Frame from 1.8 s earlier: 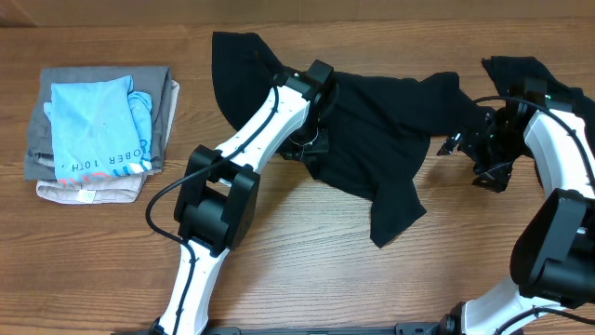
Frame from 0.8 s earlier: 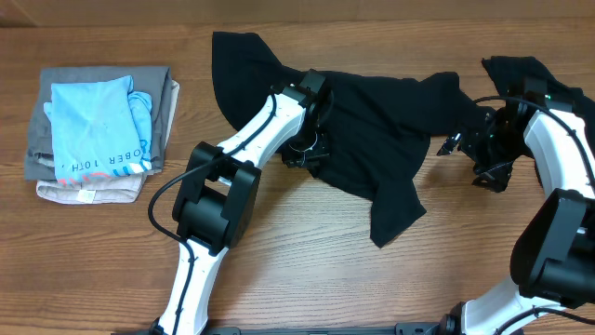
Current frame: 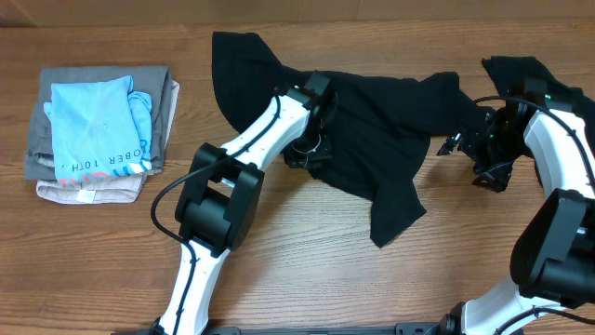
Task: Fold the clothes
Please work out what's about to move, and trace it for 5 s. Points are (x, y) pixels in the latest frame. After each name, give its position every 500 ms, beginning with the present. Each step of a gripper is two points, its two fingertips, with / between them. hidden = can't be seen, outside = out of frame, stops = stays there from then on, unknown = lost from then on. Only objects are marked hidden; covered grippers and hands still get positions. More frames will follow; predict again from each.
black t-shirt: (350, 123) (348, 125) (340, 128) (335, 129) (335, 129) (335, 129) (330, 130) (322, 134) (314, 144) stops
robot's left gripper: (318, 168)/(318, 168) (304, 175)/(304, 175) (234, 177)/(234, 177) (237, 167)/(237, 167) (341, 189)/(341, 189) (348, 201)/(348, 201) (334, 207)/(334, 207) (284, 214)/(284, 214) (269, 216)/(269, 216) (261, 142)/(270, 140) (229, 152)/(280, 141)
robot's right gripper: (438, 156)/(474, 182) (438, 156)/(474, 182) (438, 156)/(474, 182) (438, 156)/(474, 182) (438, 156)/(474, 182) (438, 156)/(474, 182) (438, 156)/(474, 182) (438, 156)/(474, 182) (438, 156)/(474, 182) (435, 133)/(467, 156) (457, 61)/(497, 70)

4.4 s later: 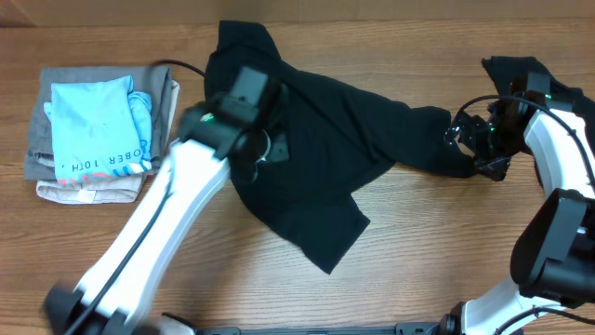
black t-shirt: (314, 144) (314, 144) (314, 144) (314, 144) (314, 144) (314, 144) (314, 144) (324, 133) (332, 127) stops
robot's left gripper: (269, 147)/(272, 146) (230, 152)/(280, 141) stops
robot's right gripper: (436, 142)/(470, 166) (456, 59)/(496, 69) (437, 96)/(464, 103) (434, 102)/(453, 110) (432, 103)/(449, 110) (431, 107)/(447, 113) (437, 112)/(437, 112) (460, 69)/(460, 69) (447, 41)/(478, 48) (530, 60)/(549, 73) (486, 103)/(502, 116)

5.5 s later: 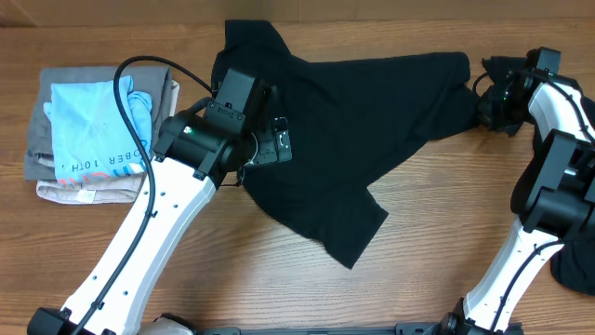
robot's right gripper: (477, 118)/(478, 119) (471, 100)/(472, 101) (429, 77)/(433, 80) (435, 66)/(447, 75) (439, 70)/(456, 79) (441, 72)/(460, 78) (437, 75)/(457, 81) (434, 74)/(453, 80) (436, 79)/(452, 83) (445, 74)/(454, 76) (440, 75)/(459, 80)

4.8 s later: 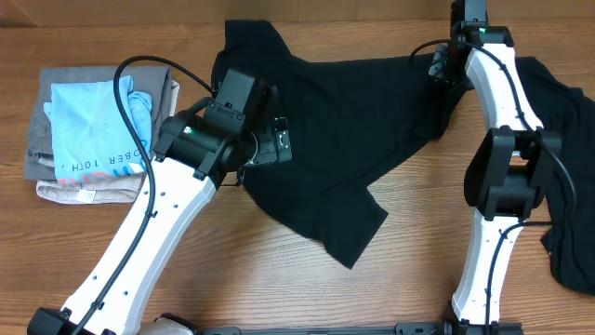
robot's left gripper: (228, 152)/(279, 140) (228, 152)/(279, 140) (229, 152)/(279, 141) (228, 152)/(279, 140) (228, 152)/(279, 140) (228, 152)/(279, 140) (229, 152)/(279, 140) (228, 152)/(279, 140) (238, 124)/(287, 111) (244, 135)/(291, 118) (306, 201)/(348, 193)
robot's right gripper: (440, 75)/(459, 80) (440, 74)/(458, 79) (437, 80)/(454, 84) (443, 82)/(449, 83) (447, 83)/(452, 84) (446, 82)/(454, 85) (453, 83)/(458, 84) (460, 88)/(460, 88) (479, 102)/(479, 102) stops

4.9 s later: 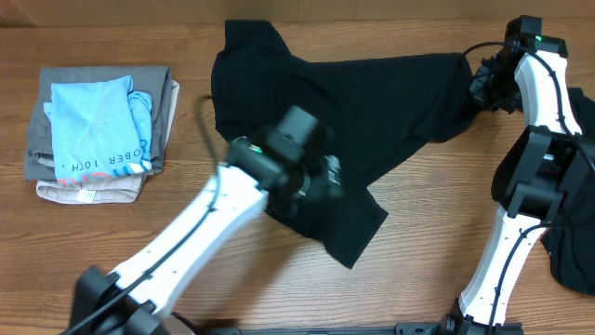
black t-shirt: (332, 127) (332, 127) (332, 127) (332, 127) (332, 127) (330, 126) (324, 126) (319, 126) (316, 160) (305, 196) (290, 225)
robot's left gripper: (288, 195)/(335, 183) (338, 242)/(371, 235) (331, 260)/(362, 249) (330, 253)/(356, 240) (333, 253)/(356, 240) (346, 254)/(348, 253) (290, 247)/(290, 247) (240, 199)/(240, 199) (157, 162)/(158, 162) (70, 182)/(70, 182) outside
robot's right gripper: (478, 105)/(478, 105) (477, 107)/(478, 107) (477, 108)/(477, 108) (477, 108)/(477, 108) (477, 108)/(477, 108) (477, 108)/(477, 108) (481, 111)/(481, 111) (537, 97)/(537, 97) outside outside outside

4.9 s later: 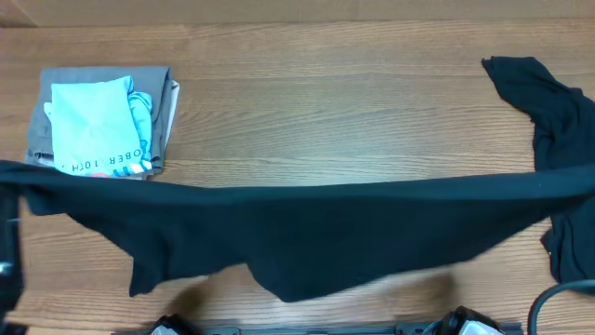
black t-shirt: (296, 225) (268, 223) (311, 223) (367, 181) (358, 162) (339, 140) (262, 151) (302, 167) (341, 182) (358, 189) (355, 187)
robot's left gripper: (11, 176)/(11, 176) outside (57, 161)/(57, 161) (176, 76)/(176, 76) (217, 55)/(217, 55) (163, 31)/(163, 31) outside outside (166, 79)/(166, 79) (196, 80)/(235, 71) (183, 59)/(215, 52)
robot's right gripper: outside outside outside outside (530, 85)/(530, 85) (537, 72)/(537, 72) outside outside (546, 97)/(546, 97) (463, 73)/(497, 94) (491, 59)/(532, 83)

